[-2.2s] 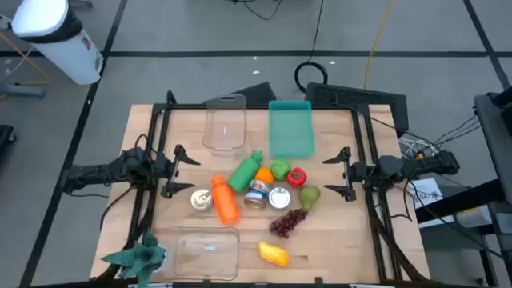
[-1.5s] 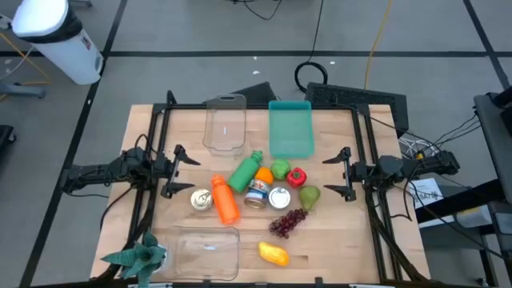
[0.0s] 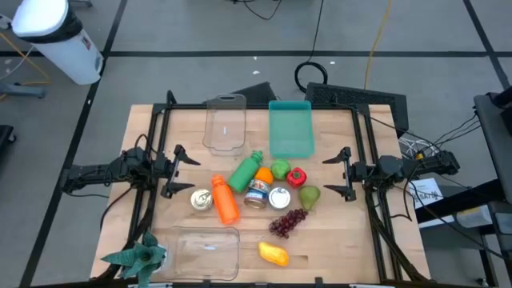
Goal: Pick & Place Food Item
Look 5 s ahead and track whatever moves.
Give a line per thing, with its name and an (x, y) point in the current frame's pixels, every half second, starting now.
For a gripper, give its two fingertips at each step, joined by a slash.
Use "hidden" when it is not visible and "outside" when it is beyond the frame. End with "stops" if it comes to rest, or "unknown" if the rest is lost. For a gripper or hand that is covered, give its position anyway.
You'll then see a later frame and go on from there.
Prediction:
robot's right gripper: (323, 186)/(321, 164) (323, 186)/(321, 164) (328, 187)/(322, 168) (336, 184)/(325, 168) (320, 184)/(315, 169) (329, 187)/(318, 171) (308, 207)/(307, 186) (306, 203)/(312, 186) (303, 204)/(309, 189) stops

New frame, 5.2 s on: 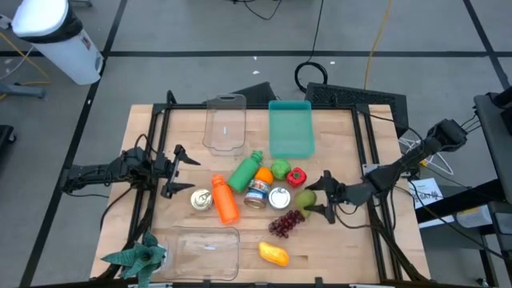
green pear: (305, 201) (307, 212) (310, 224) (309, 222) (306, 212) (305, 200) (307, 188) (314, 166) (310, 152) (301, 138) (295, 136)
robot's right gripper: (305, 207)/(304, 191) (309, 219)/(305, 201) (315, 232)/(306, 214) (315, 232)/(306, 213) (308, 219)/(304, 201) (305, 209)/(305, 191) (304, 202)/(306, 184) (309, 172)/(319, 158) (306, 158)/(317, 144) (298, 140)/(307, 124) (291, 142)/(299, 128)

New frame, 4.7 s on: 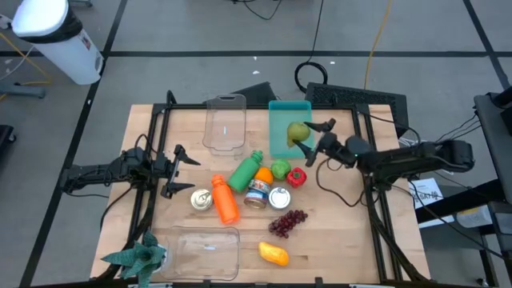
green pear: (298, 133) (294, 138) (291, 144) (289, 152) (289, 156) (284, 157) (277, 158) (275, 157) (276, 155) (275, 150) (251, 129)
robot's left gripper: (201, 166)/(195, 185) (201, 166)/(195, 185) (201, 166)/(195, 185) (199, 157)/(194, 175) (200, 153)/(197, 164) (211, 148)/(210, 159) (244, 150)/(246, 164) (271, 149)/(274, 164) (275, 150)/(278, 163) (274, 144)/(278, 156) (250, 123)/(258, 134)
robot's right gripper: (294, 139)/(302, 124) (291, 139)/(299, 126) (288, 148)/(293, 133) (289, 161)/(289, 146) (289, 161)/(289, 146) (286, 163)/(286, 146) (274, 163)/(276, 145) (273, 163)/(276, 145) (273, 164)/(276, 146) (280, 161)/(285, 142) (298, 161)/(302, 141)

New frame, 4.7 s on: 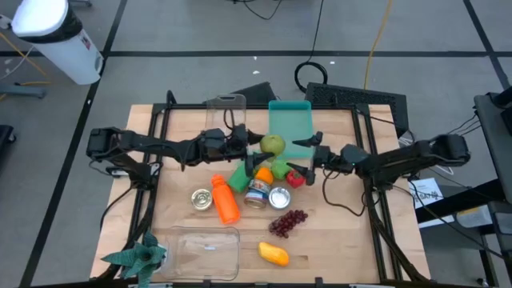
green pear: (272, 146) (232, 115) (231, 124) (230, 133) (229, 142) (225, 137) (228, 138) stops
robot's left gripper: (270, 139)/(274, 151) (226, 113)/(238, 120) (213, 116)/(229, 121) (214, 116)/(230, 123) (240, 130)/(247, 148) (227, 142)/(228, 162) (227, 143)/(227, 162) (227, 143)/(227, 162) (227, 143)/(227, 161) (227, 143)/(227, 161) (228, 141)/(230, 158)
robot's right gripper: (287, 162)/(292, 142) (301, 157)/(307, 138) (301, 157)/(307, 138) (301, 158)/(307, 139) (298, 166)/(303, 147) (306, 186)/(311, 169) (304, 186)/(308, 169) (299, 188)/(304, 172) (294, 185)/(300, 170) stops

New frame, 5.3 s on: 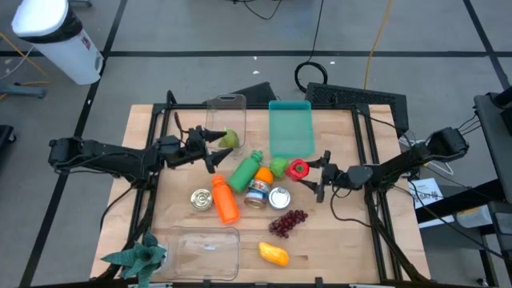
red bell pepper: (297, 170) (296, 168) (295, 168) (295, 167) (294, 167) (296, 170) (296, 169) (291, 162) (286, 154) (248, 132) (226, 121)
robot's left gripper: (228, 134)/(233, 148) (251, 147)/(254, 165) (281, 159)/(282, 180) (290, 161)/(291, 182) (289, 157)/(293, 176) (293, 161)/(296, 181) (294, 162)/(296, 179) (292, 161)/(294, 174) (282, 147)/(286, 160) (241, 126)/(249, 135) (217, 121)/(228, 124)
robot's right gripper: (297, 178)/(300, 165) (296, 179)/(297, 164) (296, 177)/(297, 162) (296, 177)/(297, 162) (296, 177)/(297, 162) (297, 177)/(298, 162) (297, 177)/(298, 162) (297, 176)/(299, 159) (307, 173)/(308, 155) stops

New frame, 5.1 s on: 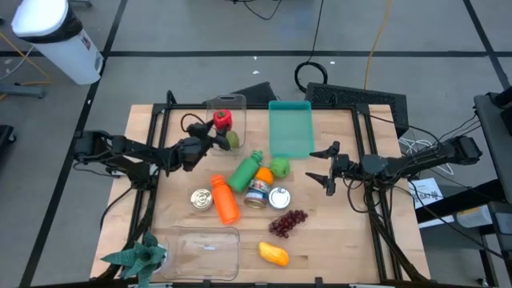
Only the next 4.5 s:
small green cabbage: (279, 167) (279, 167) (279, 167) (279, 167) (279, 167) (276, 167) (273, 166) (272, 165) stops
robot's left gripper: (216, 120)/(228, 124) (215, 120)/(230, 125) (221, 122)/(235, 130) (228, 128)/(240, 139) (230, 130)/(241, 141) stops
robot's right gripper: (307, 171)/(309, 154) (307, 171)/(309, 154) (306, 172)/(309, 155) (298, 176)/(302, 159) (284, 179)/(289, 163) (277, 177)/(283, 160) (274, 176)/(280, 160) (274, 174)/(279, 161) (275, 173)/(278, 163) (267, 170)/(271, 152)

